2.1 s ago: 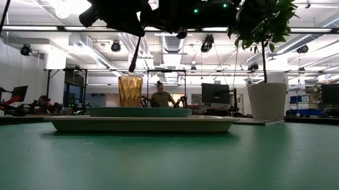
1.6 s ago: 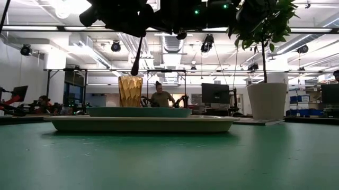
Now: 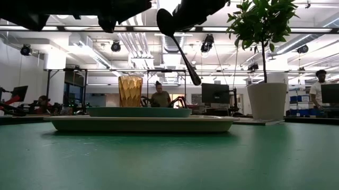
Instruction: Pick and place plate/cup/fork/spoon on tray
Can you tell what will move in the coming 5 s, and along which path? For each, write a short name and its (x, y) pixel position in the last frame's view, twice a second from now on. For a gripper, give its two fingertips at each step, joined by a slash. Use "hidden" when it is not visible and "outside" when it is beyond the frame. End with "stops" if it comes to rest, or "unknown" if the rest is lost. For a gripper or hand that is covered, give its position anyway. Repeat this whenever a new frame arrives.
metal spoon: (178, 46) (176, 44) (176, 44) (173, 46) (170, 42) (166, 38) (165, 36) (168, 38) (168, 41) (167, 48) (172, 73)
robot's left gripper: (148, 5)/outside (160, 11)/(164, 2) (163, 16)/(165, 14) (161, 18)/(161, 18) (145, 20)/(145, 20) (142, 17)/(142, 17) (142, 17)/(142, 17) (139, 19)/(144, 14) (126, 3)/outside outside outside
robot's right gripper: (161, 29)/(161, 29) (159, 27)/(159, 27) (159, 27)/(159, 27) (159, 27)/(158, 29) (168, 20)/(168, 23) (161, 39)/(162, 40) (162, 43)/(162, 43) (165, 47)/(165, 47) (176, 48)/(176, 48) (169, 55)/(169, 55) (173, 77)/(173, 77)

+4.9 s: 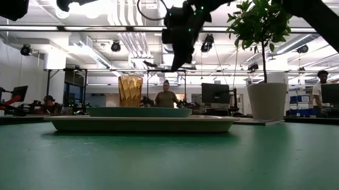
metal spoon: (169, 67) (180, 97) hidden hidden hidden hidden hidden hidden hidden hidden hidden
robot's left gripper: outside outside outside outside outside outside outside outside (68, 7)/(68, 7) (66, 29)/(66, 29) (68, 37)/(68, 37)
robot's right gripper: (170, 71)/(170, 71) (182, 101)/(182, 101) (183, 116)/(183, 116) (180, 122)/(180, 122) (180, 121)/(180, 121) (171, 95)/(171, 95) (171, 56)/(170, 57) (209, 32)/(207, 33) (239, 25)/(237, 26) (264, 18)/(261, 19) (276, 20)/(273, 20)

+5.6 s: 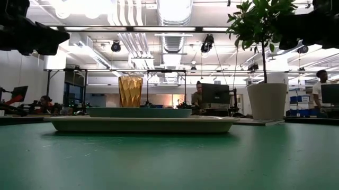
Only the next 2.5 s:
robot's left gripper: (68, 41)/(68, 41) (68, 45)/(68, 45) (68, 50)/(68, 50) (68, 56)/(68, 56) (68, 61)/(68, 61) (68, 66)/(68, 66)

